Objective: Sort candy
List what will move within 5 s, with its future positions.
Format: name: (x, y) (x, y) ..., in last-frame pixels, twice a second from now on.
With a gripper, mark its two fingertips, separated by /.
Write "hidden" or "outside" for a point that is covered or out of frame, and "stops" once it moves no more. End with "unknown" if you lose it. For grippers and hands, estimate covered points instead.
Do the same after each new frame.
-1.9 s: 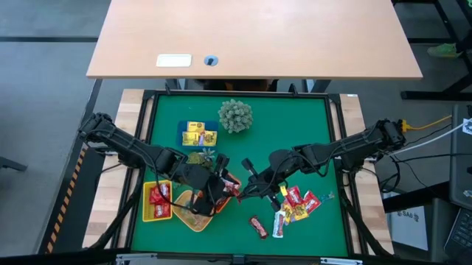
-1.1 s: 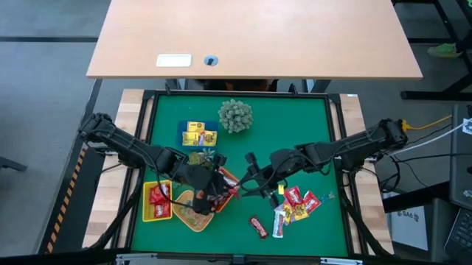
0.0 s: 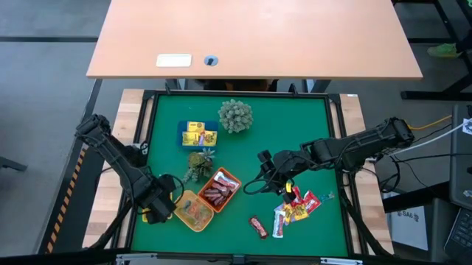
red candy packet: (294, 197) (294, 197) (293, 197) (292, 197) (291, 197) (291, 196) (284, 197) (266, 192) (247, 184) (244, 187) (244, 187)
robot's left gripper: (151, 196)/(152, 199) (155, 190)/(158, 197) (204, 192)/(205, 201) (218, 185)/(219, 194) (219, 182)/(220, 191) (219, 184)/(219, 192) (221, 184)/(221, 193) (231, 187)/(229, 197) (240, 184)/(237, 193) (241, 182)/(240, 187) (240, 188)/(240, 188)
robot's right gripper: (261, 192)/(255, 182) (264, 192)/(259, 181) (284, 199)/(282, 188) (299, 204)/(297, 194) (296, 205)/(295, 195) (297, 203)/(297, 194) (293, 203)/(293, 203) (269, 193)/(268, 193) (249, 189)/(249, 188) stops

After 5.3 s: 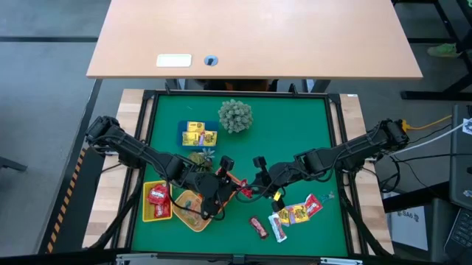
red candy packet: (243, 188) (234, 192) (178, 197) hidden hidden hidden (160, 207) stops
robot's left gripper: (240, 188)/(240, 188) (231, 192)/(231, 192) (178, 210)/(178, 210) (149, 204)/(149, 204) (152, 199)/(152, 199) (155, 193)/(156, 200) (203, 195)/(204, 202) (231, 180)/(231, 187) (233, 173)/(233, 181) stops
robot's right gripper: (249, 194)/(248, 190) (253, 197)/(249, 186) (257, 196)/(253, 185) (257, 196)/(253, 185) (257, 196)/(253, 185) (262, 195)/(258, 185) (287, 176)/(286, 165) (306, 171)/(306, 161) (315, 168)/(316, 159) (315, 166)/(317, 158) (315, 165)/(315, 164)

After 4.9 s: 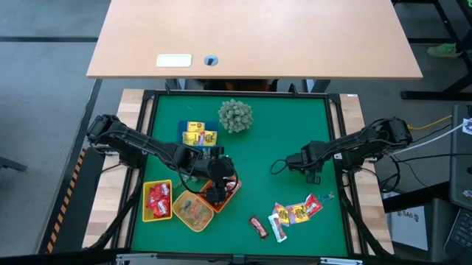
clear-wrapped green candy: hidden (300, 174) (276, 170) (258, 170) (251, 171) (249, 171) (249, 171) (249, 170) hidden hidden hidden
robot's left gripper: (233, 173)/(233, 181) (233, 173)/(233, 181) (233, 175)/(232, 182) (245, 182)/(242, 190) (249, 168)/(248, 176) (250, 169)/(248, 176) (250, 169)/(248, 175) (249, 171)/(249, 171) (242, 176)/(242, 176) (199, 209)/(199, 209) (193, 207)/(193, 208)
robot's right gripper: (315, 165)/(315, 164) (311, 168)/(311, 168) (282, 168)/(282, 168) (256, 171)/(257, 170) (249, 171)/(249, 171) (248, 170)/(248, 170) (246, 170)/(246, 170) (246, 170)/(246, 170) (251, 180)/(250, 171) (259, 184)/(257, 176) (260, 187)/(259, 178)

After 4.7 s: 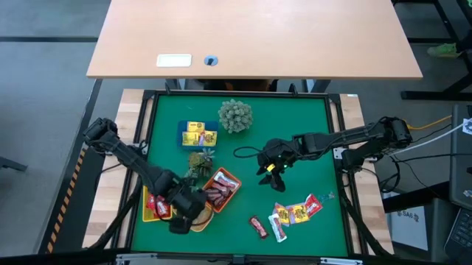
red candy packet: (312, 205) (312, 205) (312, 205) hidden hidden hidden hidden (279, 197) (253, 185) (245, 185) (244, 185)
yellow candy packet: (297, 213) (297, 213) (297, 213) (297, 213) (296, 213) (295, 212) (291, 211) (286, 209) stops
robot's left gripper: (193, 212)/(193, 212) (192, 204)/(192, 208) (196, 203)/(196, 209) (199, 200)/(199, 206) (199, 200)/(199, 206) (201, 202)/(202, 208) (209, 197)/(209, 203) (219, 194)/(219, 200) (236, 184)/(237, 191) (239, 179)/(240, 185) (239, 180)/(240, 187)
robot's right gripper: (259, 184)/(257, 176) (264, 195)/(263, 187) (297, 210)/(296, 200) (313, 205)/(311, 195) (311, 205)/(309, 196) (310, 201)/(309, 200) (304, 201)/(304, 201) (284, 191)/(284, 191) (256, 180)/(256, 180) (251, 180)/(251, 180) (253, 183)/(253, 183)

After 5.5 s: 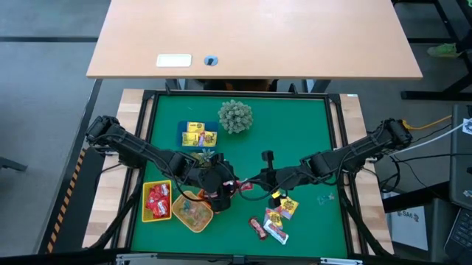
red candy packet: (243, 185) hidden hidden hidden (158, 205) stops
robot's left gripper: (239, 180)/(240, 187) (239, 184)/(239, 184) (208, 203)/(208, 203) (153, 205)/(153, 205) (155, 199)/(155, 199) (155, 194)/(156, 196) (168, 193)/(169, 196) (174, 189)/(175, 191) (161, 192)/(162, 195) stops
robot's right gripper: (249, 181)/(249, 181) (249, 184)/(249, 183) (250, 191)/(248, 179) (254, 192)/(251, 179) (254, 192)/(251, 180) (254, 192)/(251, 179) (259, 198)/(255, 186) stops

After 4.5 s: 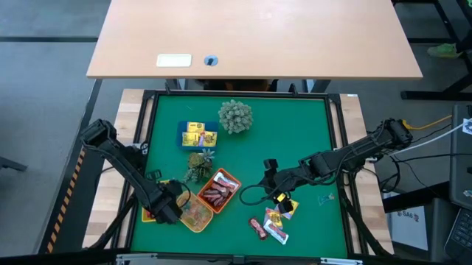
yellow candy packet: (287, 208) (287, 208) (287, 208) (287, 208) (286, 206) (286, 206) (270, 197) (254, 189) (228, 148) (216, 138) (208, 137)
yellow candy packet: (274, 219) (274, 219) (274, 219) (274, 219) (274, 219) (273, 219) (267, 219) (261, 219) stops
robot's left gripper: (160, 194)/(160, 197) (160, 194)/(161, 198) (155, 196)/(158, 203) (162, 199)/(165, 207) (183, 190)/(186, 197) (201, 194)/(204, 202) (212, 189)/(214, 197) (223, 182)/(224, 191) stops
robot's right gripper: (262, 198)/(258, 186) (262, 198)/(258, 186) (265, 200)/(261, 188) (286, 211)/(283, 199) (297, 212)/(295, 200) (295, 209)/(293, 199) (294, 206)/(294, 204) (268, 198)/(268, 198) (237, 149)/(237, 149) (218, 130)/(218, 130) (210, 132)/(210, 131)

